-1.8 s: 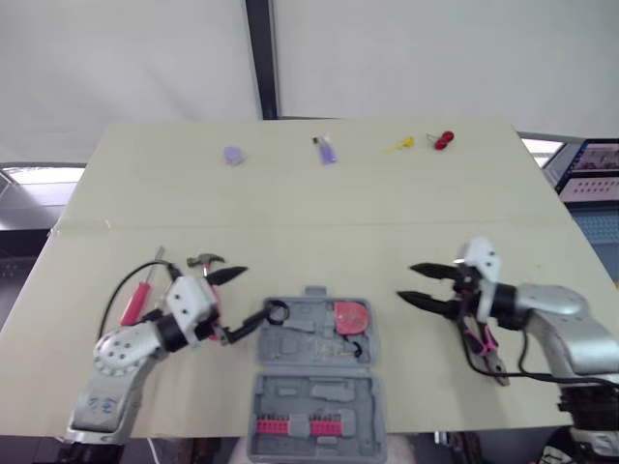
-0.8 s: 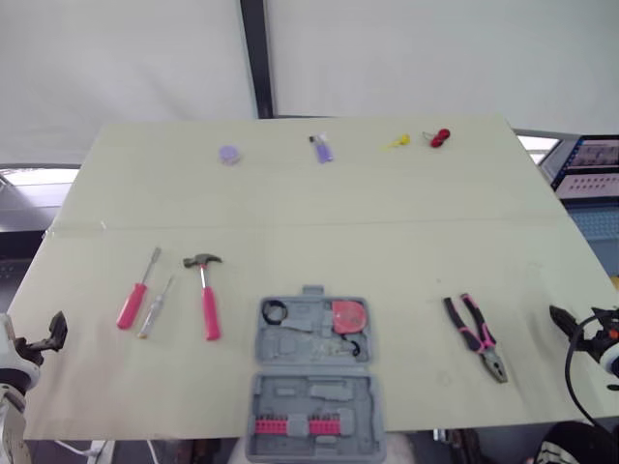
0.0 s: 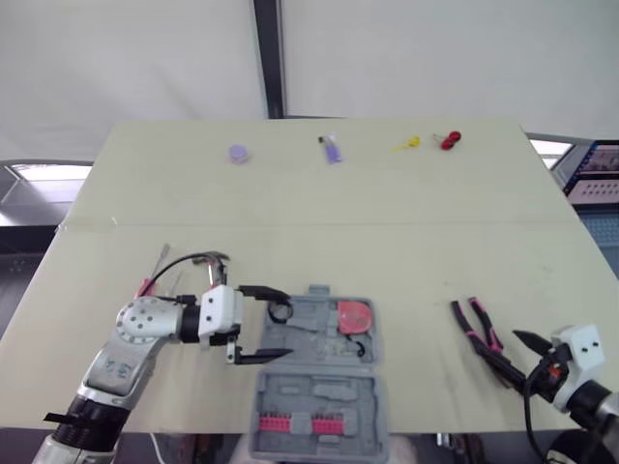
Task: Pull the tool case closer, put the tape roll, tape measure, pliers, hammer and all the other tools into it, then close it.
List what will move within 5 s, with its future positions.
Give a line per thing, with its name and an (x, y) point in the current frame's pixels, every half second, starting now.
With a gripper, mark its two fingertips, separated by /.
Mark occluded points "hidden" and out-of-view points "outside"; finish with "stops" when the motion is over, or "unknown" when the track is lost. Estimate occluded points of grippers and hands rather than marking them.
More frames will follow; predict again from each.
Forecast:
pink and black pliers: (485, 341) (484, 340) (482, 339) (460, 332) (362, 309) (318, 326) (313, 334) (309, 341) (306, 342) stops
clear tester screwdriver: (165, 302) (164, 303) (163, 304) (163, 304) (163, 303) (160, 303) (158, 304) (156, 305) stops
left gripper: (291, 297)/(294, 351) (304, 300)/(306, 355) (317, 304)/(319, 359) (316, 307)/(321, 363) (266, 314)/(284, 364) (232, 328)/(263, 369) (227, 334)/(260, 372) (222, 338)/(257, 375) stops
right gripper: (513, 331)/(474, 344) (509, 338)/(479, 349) (506, 346)/(484, 354) (482, 343)/(469, 351) (389, 309)/(385, 325) (349, 321)/(347, 331) (343, 330)/(341, 340) (338, 337)/(336, 347) (334, 338)/(332, 347) (330, 338)/(328, 348) (321, 335)/(319, 344)

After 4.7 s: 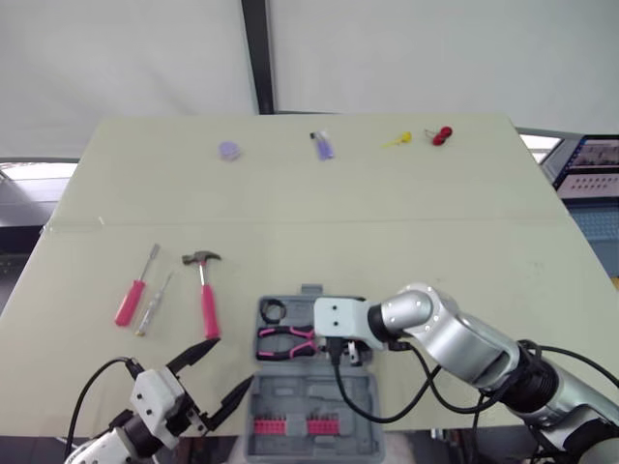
left gripper: (220, 338)/(254, 375) (222, 334)/(256, 371) (224, 329)/(257, 367) (226, 325)/(258, 363) (226, 325)/(258, 363) (226, 325)/(258, 363) (227, 324)/(258, 363) (228, 323)/(258, 362) (216, 303)/(248, 336) (31, 321)/(83, 320) (13, 331)/(68, 324)
right gripper: (329, 338)/(327, 348) (316, 332)/(314, 341) (303, 327)/(301, 334) (292, 323)/(291, 330) (291, 328)/(290, 334) (290, 333)/(289, 339) (289, 337)/(288, 342) (288, 337)/(287, 342) (326, 294)/(324, 305) (488, 281)/(458, 297) (512, 289)/(479, 301)

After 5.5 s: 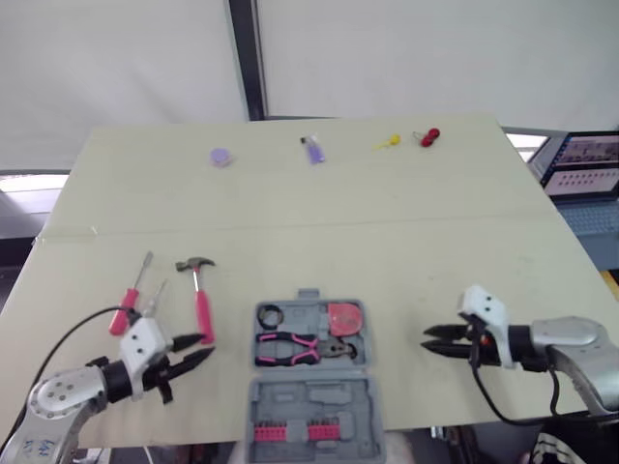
pink and black pliers: (303, 349) (307, 348) (309, 347) (311, 335) (311, 320) (309, 315) (308, 312) (307, 310) stops
grey tool case: (313, 381) (315, 380) (318, 379) (321, 366) (318, 351) (318, 344) (317, 341) (317, 338) stops
left gripper: (206, 335)/(215, 347) (242, 375)/(245, 378) (263, 367)/(266, 370) (266, 353)/(270, 356) (267, 335)/(271, 338) (266, 332)/(270, 335) (266, 330)/(269, 332) (265, 328)/(269, 330) stops
right gripper: (423, 332)/(420, 344) (393, 363)/(391, 367) (375, 369)/(373, 373) (372, 355)/(370, 359) (371, 343)/(369, 347) (368, 336)/(366, 338) (367, 331)/(365, 334) (366, 327)/(364, 330) stops

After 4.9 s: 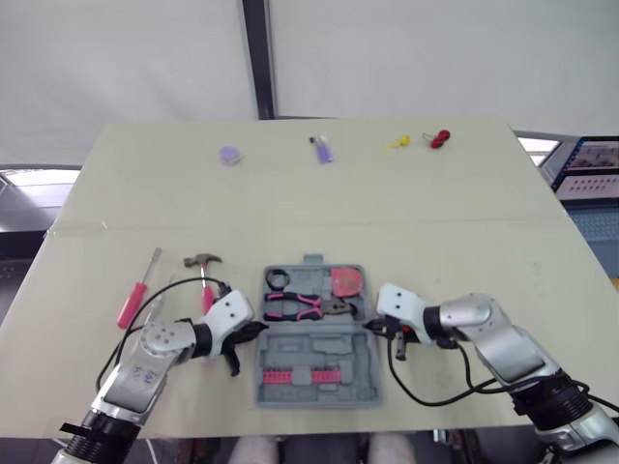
left gripper: (265, 325)/(269, 327) (253, 326)/(257, 328) (148, 312)/(165, 313) (42, 298)/(73, 298) (0, 309)/(16, 307) (34, 315)/(41, 314) (90, 307)/(106, 308) (124, 299)/(143, 302) (129, 303)/(146, 304) (137, 301)/(154, 303) (139, 303)/(156, 305)
right gripper: (365, 324)/(363, 327) (372, 326)/(370, 329) (451, 302)/(433, 305) (530, 277)/(496, 281) (571, 268)/(529, 270) (517, 256)/(481, 266) (416, 235)/(393, 262) (341, 235)/(334, 283) (324, 249)/(328, 306) stops

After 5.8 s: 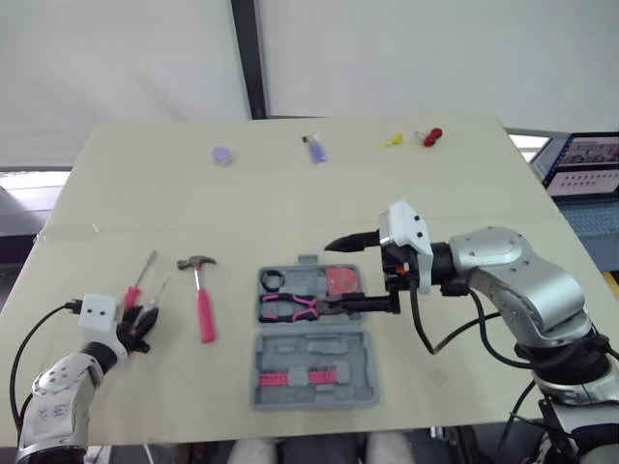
clear tester screwdriver: (150, 310) (172, 286) (201, 255) (244, 278) (298, 336) (305, 336) (310, 336) (314, 335) stops
left gripper: (142, 306)/(158, 308) (168, 283)/(179, 287) (195, 253)/(205, 259) (236, 274)/(243, 284) (285, 329)/(289, 342) (292, 331)/(296, 344) (299, 330)/(303, 342) (304, 330)/(308, 341) (306, 330)/(310, 342) stops
right gripper: (324, 248)/(328, 305) (339, 243)/(340, 297) (357, 237)/(355, 287) (372, 249)/(367, 297) (384, 273)/(377, 321) (386, 277)/(379, 326) (390, 284)/(383, 333) (397, 289)/(390, 338) stops

